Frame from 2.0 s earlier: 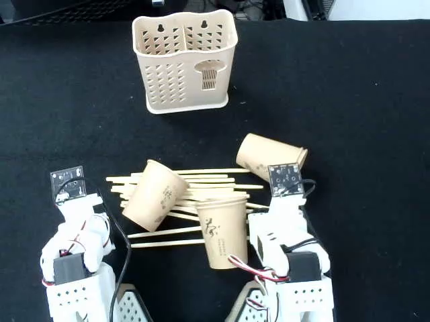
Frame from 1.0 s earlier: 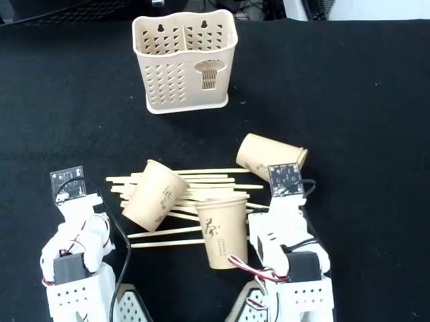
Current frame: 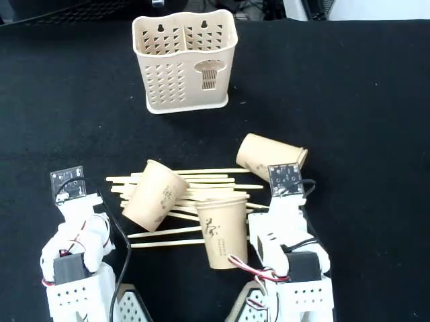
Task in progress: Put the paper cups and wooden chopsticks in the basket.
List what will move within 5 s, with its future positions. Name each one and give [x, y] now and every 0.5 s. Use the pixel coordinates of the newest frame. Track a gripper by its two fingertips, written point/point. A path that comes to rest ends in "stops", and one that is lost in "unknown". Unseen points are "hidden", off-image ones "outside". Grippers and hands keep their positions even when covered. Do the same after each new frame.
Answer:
brown paper cup: [271, 160] [271, 160] [271, 160] [271, 160] [271, 160] [271, 160] [272, 160] [280, 158] [304, 152] [344, 146] [366, 158]
brown paper cup: [224, 232] [224, 232] [215, 235] [208, 237] [197, 241] [178, 248] [160, 256] [151, 262] stops
right gripper: [266, 221]/[273, 221] [266, 221]/[273, 221] [263, 216]/[270, 213] [271, 186]/[288, 179] [286, 154]/[318, 149] [293, 161]/[325, 163] [288, 171]/[321, 173] [288, 175]/[314, 176] [303, 173]/[313, 173] [350, 161]/[359, 158] [380, 168]/[386, 162]

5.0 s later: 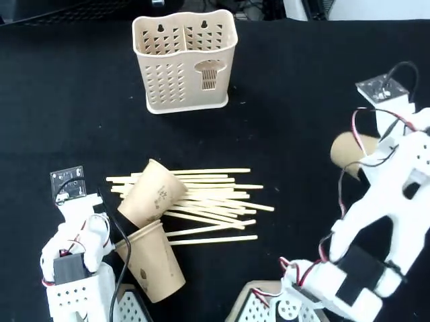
brown paper cup: [366, 158] [362, 176] [333, 176] [309, 168] [297, 164] [317, 157] [359, 169] [364, 173] [359, 173] [354, 173] [353, 173]
right gripper: [380, 168]/[386, 162] [376, 185]/[382, 179] [347, 183]/[353, 176] [326, 172]/[330, 165] [314, 167]/[318, 160] [334, 157]/[339, 150] [375, 172]/[380, 164] [377, 173]/[385, 164] [368, 170]/[380, 158] [359, 166]/[376, 152] [284, 193]/[303, 172]

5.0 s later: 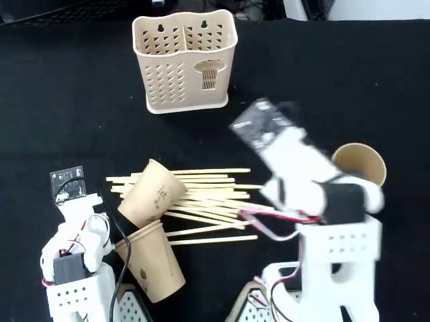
brown paper cup: [151, 193] [151, 193] [151, 193] [168, 183] [222, 152] [276, 121] [329, 112] [379, 146] [389, 157] [388, 159] [384, 159]
right gripper: [292, 193]/[312, 172] [197, 191]/[213, 168] [165, 195]/[179, 171] [180, 185]/[191, 164] [237, 161]/[246, 145] [294, 137]/[301, 125] [348, 129]/[353, 120] [396, 153]/[400, 144] [405, 162]/[408, 153] [403, 162]/[406, 153] [398, 162]/[402, 153]

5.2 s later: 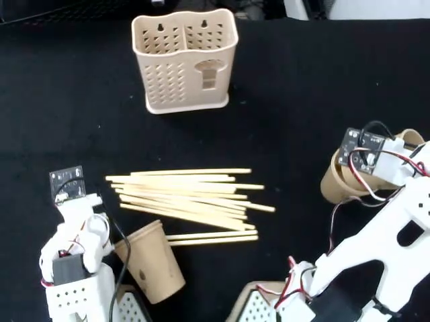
brown paper cup: [382, 160] [385, 158] [379, 157] [368, 159] [359, 168] stops
right gripper: [396, 162]/[400, 154] [399, 161]/[402, 152] [388, 162]/[394, 148] [373, 163]/[384, 143] [372, 160]/[387, 144] [370, 157]/[388, 143] [354, 161]/[373, 152] [292, 193]/[308, 181] [265, 206]/[277, 196] [250, 213]/[259, 206] [241, 216]/[247, 212]

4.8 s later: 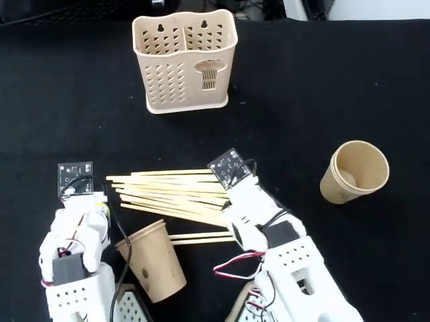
brown paper cup: [153, 261] [152, 261] [151, 262] [151, 262] [151, 256] [150, 251] stops
left gripper: [100, 224]/[93, 224] [102, 215]/[94, 214] [125, 211]/[116, 206] [136, 236]/[121, 223] [138, 240]/[124, 227] [134, 236]/[126, 228] [133, 234]/[126, 227] [132, 235]/[122, 224] [136, 252]/[117, 226] [130, 239]/[119, 228] [128, 237]/[117, 225]

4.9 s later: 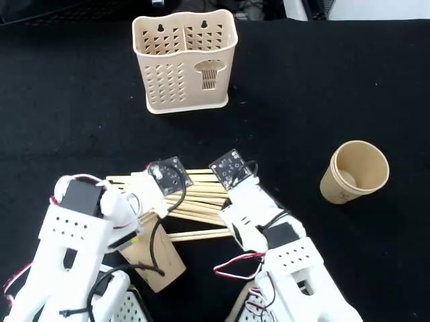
brown paper cup: [149, 252] [147, 251] [144, 251] [178, 248] [197, 255] [190, 271] [183, 287] [182, 291] [184, 287] [187, 284] [190, 283]
left gripper: [128, 236]/[118, 224] [128, 242]/[116, 227] [128, 248]/[115, 230] [127, 244]/[117, 228] [128, 242]/[122, 228] [130, 245]/[125, 230] [132, 248]/[128, 233] [133, 248]/[130, 234] [134, 247]/[130, 233] [135, 246]/[131, 232] [150, 260]/[148, 246]
right gripper: [241, 217]/[247, 213] [241, 217]/[247, 213] [241, 217]/[247, 213] [241, 217]/[247, 213] [241, 217]/[247, 213] [241, 217]/[247, 213] [241, 217]/[247, 213] [247, 212]/[254, 208] [258, 204]/[266, 201] [270, 195]/[277, 193] [276, 192]/[284, 191]

